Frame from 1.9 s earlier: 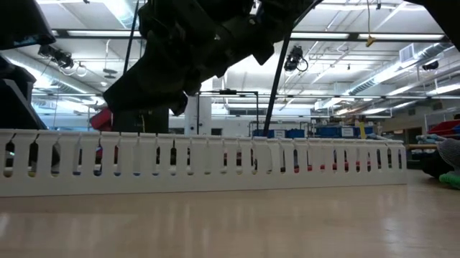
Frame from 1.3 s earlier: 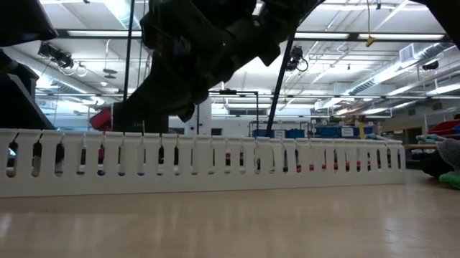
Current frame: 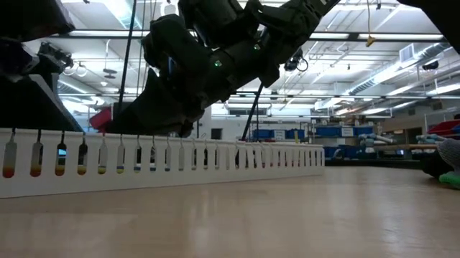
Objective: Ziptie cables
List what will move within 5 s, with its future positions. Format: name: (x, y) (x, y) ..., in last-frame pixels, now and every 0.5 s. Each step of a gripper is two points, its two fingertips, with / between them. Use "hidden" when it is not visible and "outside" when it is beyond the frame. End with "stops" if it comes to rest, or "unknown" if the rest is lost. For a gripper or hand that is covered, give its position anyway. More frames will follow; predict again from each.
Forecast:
white slotted cable duct: (142, 163) (147, 163) (152, 163) (156, 163) stops
black zip tie: (255, 104) (257, 104) (262, 101) (267, 98) (272, 95) (277, 82) (280, 75) (279, 76) (277, 81) (270, 85) (260, 76)
black zip tie: (126, 64) (126, 64) (126, 66) (125, 67) (125, 69) (122, 122) (121, 155) stops
multicoloured cable bundle: (152, 169) (155, 169) (161, 170) (166, 170) (171, 171) stops
robot's left gripper: (90, 146)/(87, 150) (96, 147)/(96, 148) (98, 148)/(98, 149) (98, 149)/(98, 150) (98, 149)/(98, 150) (98, 150)/(96, 153) (102, 125)/(98, 131) (159, 80)/(158, 83) (227, 94)/(229, 96) (238, 125)/(241, 130) (220, 126)/(222, 131)
robot's right gripper: (112, 138)/(112, 138) (109, 132)/(109, 132) (111, 133)/(111, 133) (110, 129)/(110, 129) (117, 142)/(117, 143) (118, 92)/(121, 121) (236, 47)/(230, 73) (344, 98)/(327, 107) (282, 92)/(270, 99) (265, 100)/(261, 103) (250, 110)/(250, 110)

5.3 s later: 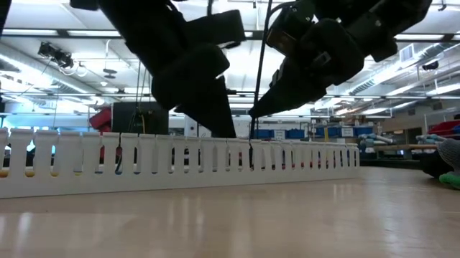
white slotted cable duct: (160, 163) (158, 163) (167, 162) (175, 161) (177, 161) (181, 161) (185, 161) (202, 162) (221, 163) (229, 164) (233, 164)
black zip tie: (259, 75) (257, 75) (254, 75) (251, 79) (249, 84) (251, 84) (255, 81) (259, 75) (264, 73) (269, 75) (263, 77)
black zip tie: (120, 158) (124, 137) (140, 135) (152, 140) (156, 140) hidden hidden hidden hidden hidden hidden
multicoloured cable bundle: (171, 171) (171, 171) (175, 169) (181, 168) (185, 168) (190, 169) (198, 169) (214, 169) (231, 170) (239, 170) (241, 171)
robot's left gripper: (231, 137)/(234, 140) (235, 147)/(239, 150) (236, 159)/(237, 160) (243, 155)/(243, 155) (241, 157)/(241, 157) (237, 159)/(237, 159) (235, 161)/(235, 161) (232, 167)/(232, 167) (233, 169)/(233, 169) (229, 170)/(229, 170) (221, 169)/(221, 169)
robot's right gripper: (250, 114)/(250, 114) (246, 112)/(246, 112) (244, 111)/(244, 111) (244, 124)/(244, 124) (234, 150)/(234, 150) (244, 145)/(244, 145) (253, 151)/(253, 151) (257, 148)/(257, 148) (252, 133)/(252, 133) (256, 127)/(256, 127) (254, 123)/(254, 123)

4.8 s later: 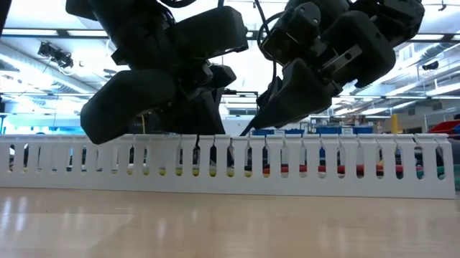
white slotted cable duct: (234, 164) (230, 163) (183, 161) (180, 158) (178, 156) (175, 153) (175, 153) (175, 152) (177, 151) (190, 141) (195, 137)
black zip tie: (272, 76) (249, 77) (228, 70) (231, 69) (234, 68) (237, 67) (237, 67) (238, 71) (239, 74) (247, 108) (252, 125)
black zip tie: hidden hidden hidden hidden hidden (144, 104) (144, 104) (144, 102) (144, 102) (136, 113) (146, 109)
multicoloured cable bundle: (244, 171) (236, 171) (194, 169) (191, 167) (188, 164) (185, 161) (185, 161) (185, 161) (187, 162) (198, 150) (204, 145)
robot's left gripper: (222, 173)/(221, 173) (228, 160)/(228, 160) (216, 157)/(216, 157) (242, 139)/(242, 139) (239, 140)/(239, 140) (235, 142)/(235, 142) (235, 142)/(235, 142) (237, 141)/(237, 141) (232, 141)/(232, 141) (244, 127)/(244, 127) (248, 124)/(248, 124)
robot's right gripper: (257, 122)/(257, 122) (238, 105)/(238, 106) (239, 87)/(237, 106) (236, 98)/(236, 117) (240, 113)/(240, 118) (236, 103)/(236, 105) (234, 92)/(232, 105) (229, 98)/(229, 99) (239, 114)/(239, 114) (236, 112)/(236, 112) (238, 115)/(238, 116)

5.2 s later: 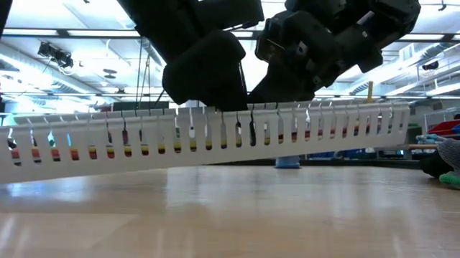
white slotted cable duct: (195, 138) (185, 147) (192, 153) (198, 158) (203, 163) stops
black zip tie: (252, 125) (234, 120) (240, 125) (245, 130) (249, 133) stops
black zip tie: (155, 103) hidden hidden hidden (167, 129) stops
multicoloured cable bundle: (204, 145) (193, 159) (201, 163) (209, 167) (216, 171) stops
robot's left gripper: (249, 123)/(249, 123) (227, 142)/(227, 142) (251, 132)/(255, 135) (230, 42)/(231, 44) (154, 23)/(156, 29) (111, 46)/(114, 49) (103, 62)/(106, 64) (87, 55)/(92, 54) (72, 111)/(76, 113) (77, 151)/(81, 151) (81, 167)/(84, 167)
robot's right gripper: (237, 112)/(236, 118) (262, 80)/(258, 99) (304, 64)/(297, 84) (332, 82)/(321, 100) (337, 140)/(337, 140) (357, 141)/(357, 141) (374, 165)/(374, 165) (335, 133)/(335, 133) (327, 84)/(326, 84) (336, 87)/(332, 95) (333, 91)/(330, 99)

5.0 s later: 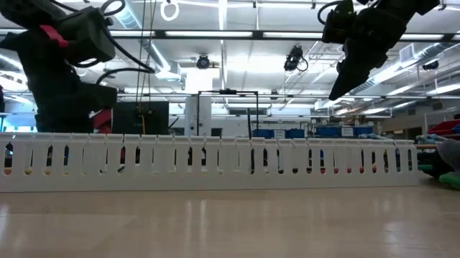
black zip tie: (167, 129) (167, 129) (167, 129) (170, 119) (167, 130) stops
long white duct cover: hidden hidden (190, 139) (147, 23) (50, 3) (56, 6) (68, 9) (92, 17) (124, 18) (234, 44) (287, 43)
robot's left gripper: (81, 167)/(84, 167) (82, 177)/(85, 178) (128, 140)/(128, 140) (190, 3)/(190, 3) outside outside outside outside outside outside outside
robot's right gripper: (333, 91)/(330, 99) (333, 92)/(330, 99) (331, 85)/(329, 91) (321, 23)/(313, 28) outside outside outside outside outside outside outside

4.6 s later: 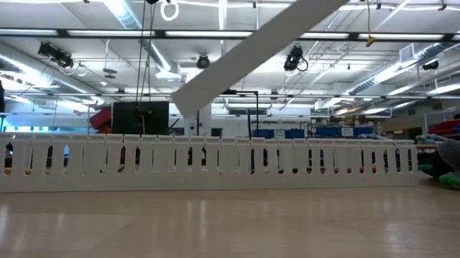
long white duct cover: (260, 50) (294, 41) (287, 37) (298, 28) (305, 26) (299, 28) (289, 24) (282, 23) stops
robot's left gripper: outside outside (208, 51)/(203, 61) (244, 48)/(254, 58) (258, 17)/(265, 32) (257, 26)/(267, 46) (260, 30)/(268, 54) (254, 30)/(262, 55) (256, 31)/(263, 52) stops
robot's right gripper: outside outside (349, 3)/(349, 3) outside outside outside outside stops

